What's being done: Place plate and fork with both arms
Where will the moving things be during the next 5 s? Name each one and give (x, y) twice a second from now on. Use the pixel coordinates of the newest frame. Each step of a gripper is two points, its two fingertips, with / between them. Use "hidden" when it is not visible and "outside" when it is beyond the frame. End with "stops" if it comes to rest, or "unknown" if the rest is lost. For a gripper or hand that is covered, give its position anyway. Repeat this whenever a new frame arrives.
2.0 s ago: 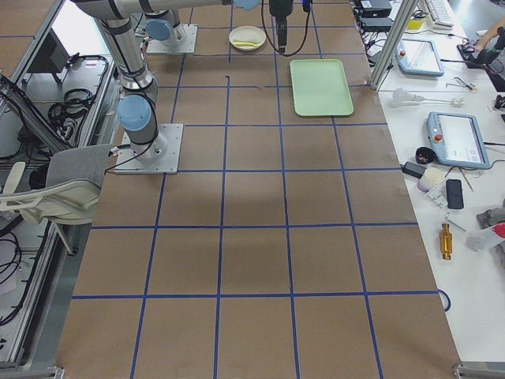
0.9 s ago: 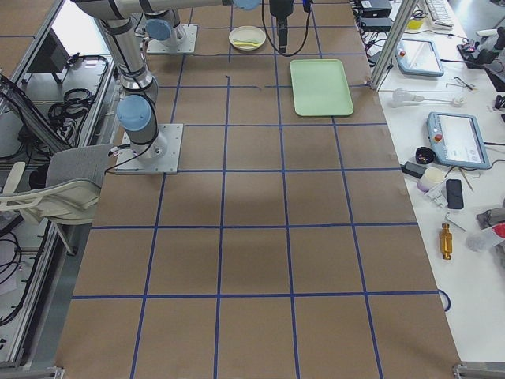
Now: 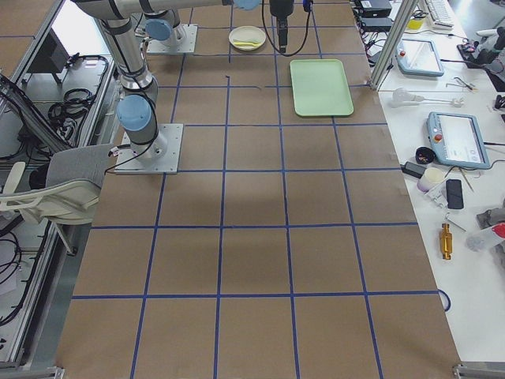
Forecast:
robot's left gripper: outside outside outside outside outside (249, 4)/(251, 11) (243, 19)/(246, 25) (242, 24)/(245, 29) (240, 28)/(243, 33) (241, 31)/(242, 33) (246, 29)/(246, 29)

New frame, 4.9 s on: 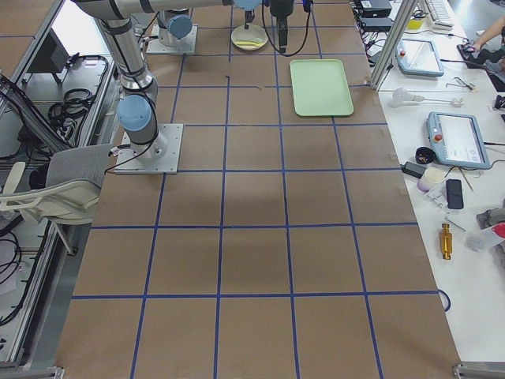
white round plate: (249, 37) (259, 33) (270, 29) (289, 32) (309, 39) (315, 52) (321, 66) (324, 75) (322, 80) stops
yellow plastic fork: (248, 43) (258, 40) (269, 36) (288, 40) (309, 47) (314, 60) (320, 74) (322, 83) (320, 88) stops
pale green spoon: (248, 40) (258, 37) (269, 33) (288, 36) (309, 43) (314, 56) (319, 70) (321, 79) (319, 84) stops
robot's left gripper: (244, 30)/(244, 30) (252, 25)/(253, 26) (263, 20)/(263, 20) (280, 17)/(280, 18) (300, 29)/(301, 29) (314, 45)/(314, 45) (315, 60)/(316, 60) (316, 65)/(316, 65) (315, 70)/(315, 70) (315, 71)/(316, 72) (314, 47)/(318, 52)
robot's right gripper: (282, 37)/(283, 52) (282, 37)/(283, 52) (282, 37)/(283, 52) (281, 37)/(283, 52) (282, 37)/(283, 52) (282, 37)/(283, 52) (282, 37)/(283, 52) (282, 37)/(283, 52) (281, 37)/(283, 52) (281, 37)/(283, 53) (295, 47)/(297, 63)

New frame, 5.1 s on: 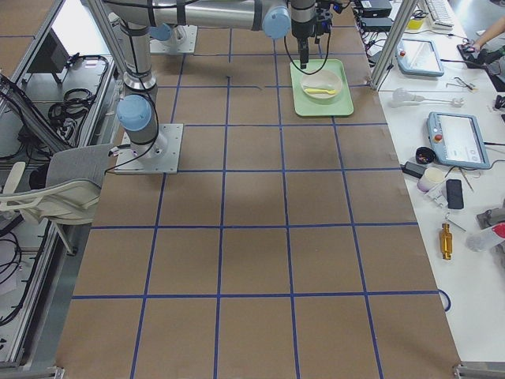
robot's left gripper: (310, 37)/(314, 43) (289, 2)/(292, 11) outside outside/(265, 5) outside/(261, 2) outside/(261, 4) outside/(261, 5) outside/(258, 8) stops
robot's right gripper: (301, 53)/(304, 69) (313, 75)/(315, 89) (322, 83)/(323, 93) (322, 88)/(323, 95) (321, 88)/(321, 95) (320, 90)/(321, 95) (320, 90)/(320, 95) (318, 90)/(318, 95) (318, 91)/(318, 93) (318, 88)/(318, 89) (319, 97)/(319, 98)

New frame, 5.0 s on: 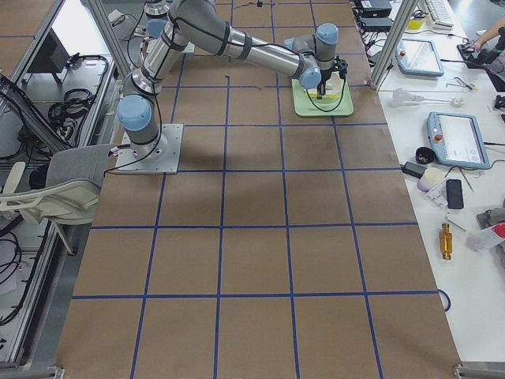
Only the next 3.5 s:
robot's right gripper: (319, 97)/(319, 98) (317, 101)/(317, 103) (317, 95)/(318, 105) (313, 77)/(315, 92) (300, 56)/(300, 71) (284, 43)/(284, 59) stops

